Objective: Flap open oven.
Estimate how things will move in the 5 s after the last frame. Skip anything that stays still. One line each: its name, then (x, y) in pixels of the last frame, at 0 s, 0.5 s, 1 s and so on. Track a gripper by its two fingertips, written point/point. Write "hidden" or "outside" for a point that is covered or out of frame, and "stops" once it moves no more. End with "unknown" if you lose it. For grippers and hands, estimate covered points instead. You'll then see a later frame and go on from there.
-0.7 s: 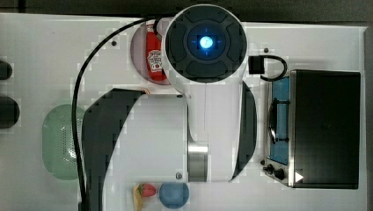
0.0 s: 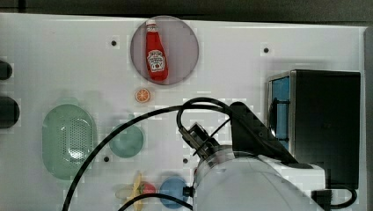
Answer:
blue oven door with black handle: (279, 121) (279, 121) (279, 121) (279, 121) (279, 121) (279, 121) (279, 121) (279, 121) (279, 121) (268, 120) (258, 119)
gripper: (229, 168)/(203, 138) (220, 157)/(210, 145) (233, 143)/(223, 134) (259, 136)/(248, 131) (280, 130)/(269, 128) (296, 133)/(286, 130) (293, 129)/(283, 127) (289, 129)/(280, 127) (288, 127)/(277, 126) (267, 121)/(258, 121) (239, 120)/(231, 120)

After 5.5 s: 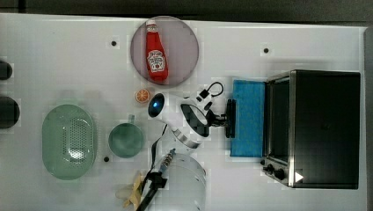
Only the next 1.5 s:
gripper: (228, 124)/(221, 124) (226, 121)/(220, 122) (218, 112)/(210, 110) (208, 101)/(200, 95)

